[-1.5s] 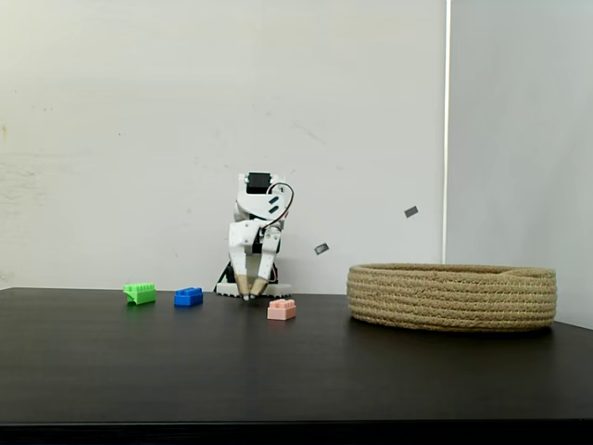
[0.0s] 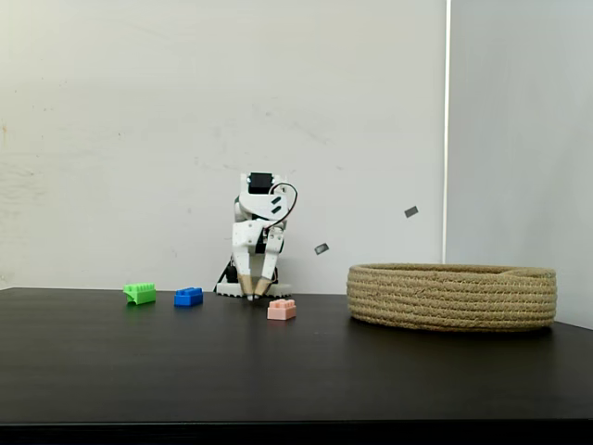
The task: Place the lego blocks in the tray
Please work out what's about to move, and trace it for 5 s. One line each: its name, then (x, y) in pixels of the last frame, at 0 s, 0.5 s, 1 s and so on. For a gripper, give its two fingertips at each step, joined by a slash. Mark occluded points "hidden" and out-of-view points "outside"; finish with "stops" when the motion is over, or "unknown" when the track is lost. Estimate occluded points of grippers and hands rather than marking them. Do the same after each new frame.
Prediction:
blue lego block: (188, 297) (188, 297) (188, 297) (188, 297) (188, 297) (188, 297) (187, 297) (182, 292) (189, 272) hidden hidden
gripper: (259, 317)/(259, 317) (259, 317)/(259, 317) (249, 295)/(247, 282) (216, 267)/(204, 246) (184, 276)/(167, 262) (170, 299)/(153, 286) (174, 317)/(161, 307) (174, 329)/(170, 325) (184, 269)/(181, 262) (274, 192)/(274, 180) (415, 199)/(419, 186)

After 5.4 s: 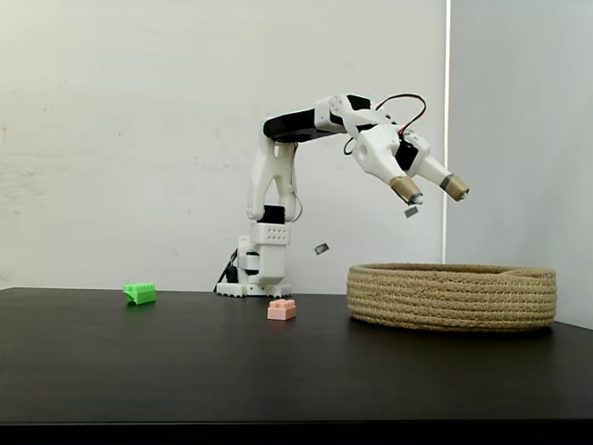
green lego block: (140, 293) (140, 293) (140, 293) (140, 293) (140, 293) (138, 293) (129, 292) (228, 209) (340, 147) (443, 187) hidden
gripper: (432, 208)/(450, 150) (280, 220)/(278, 169) (144, 240)/(120, 199) (126, 272)/(98, 245) (128, 301)/(101, 280) (128, 316)/(111, 303) (129, 330)/(123, 325) (156, 244)/(152, 233) (373, 149)/(376, 133) (447, 208)/(462, 177) (372, 207)/(381, 157)

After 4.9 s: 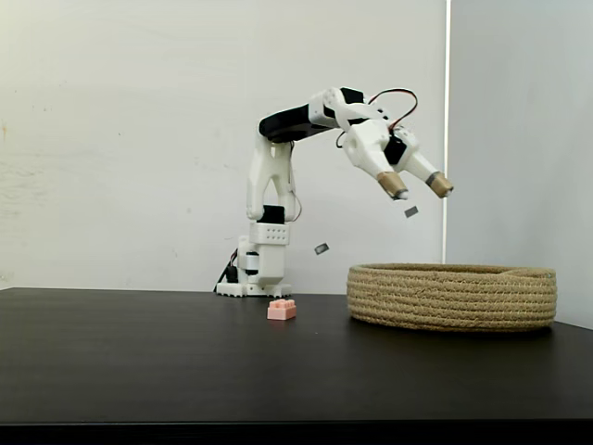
pink lego block: (282, 310) (282, 310) (282, 310) (282, 310) (282, 310) (280, 310) (275, 310) (290, 261) (383, 190) hidden hidden
gripper: (409, 205)/(425, 153) (224, 266)/(199, 233) (242, 283)/(214, 257) (256, 308)/(229, 292) (268, 316)/(242, 306) (264, 331)/(240, 325) (270, 339)/(257, 336) (281, 293)/(275, 289) (407, 194)/(409, 183) (436, 184)/(454, 130) (335, 153)/(335, 127)

